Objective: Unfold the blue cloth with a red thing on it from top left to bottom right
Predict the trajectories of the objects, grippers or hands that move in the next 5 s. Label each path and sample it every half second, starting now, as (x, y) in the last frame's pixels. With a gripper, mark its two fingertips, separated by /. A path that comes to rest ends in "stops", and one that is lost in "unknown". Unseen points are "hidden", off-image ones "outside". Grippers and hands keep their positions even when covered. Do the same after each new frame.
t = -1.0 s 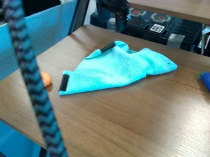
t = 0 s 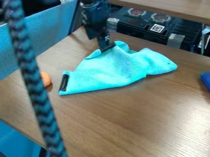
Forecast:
blue cloth: (116, 68) (116, 68) (116, 68) (116, 68) (116, 68) (118, 68) (119, 70) (118, 72) (119, 76) (121, 82) (122, 90)
red ball: hidden hidden hidden hidden hidden hidden hidden hidden (137, 78) (141, 82) (148, 88)
black robot gripper: (92, 39)/(104, 49) (95, 40)/(107, 50) (98, 41)/(110, 50) (102, 49)/(109, 50) (107, 50)/(112, 50) (129, 47)/(134, 47) (138, 68)/(143, 69) (140, 86)/(145, 87) (137, 101)/(142, 102) (136, 116)/(142, 118) (147, 128)/(152, 130)

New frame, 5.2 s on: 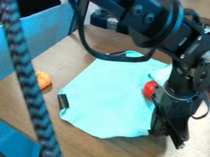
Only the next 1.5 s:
blue cloth: (123, 93) (125, 98) (126, 102) (128, 106)
red ball: (151, 90) (157, 93) (163, 96) (167, 98)
black robot gripper: (152, 132)/(157, 135) (154, 138)/(167, 143) (157, 144)/(176, 150) (159, 148)/(183, 156)

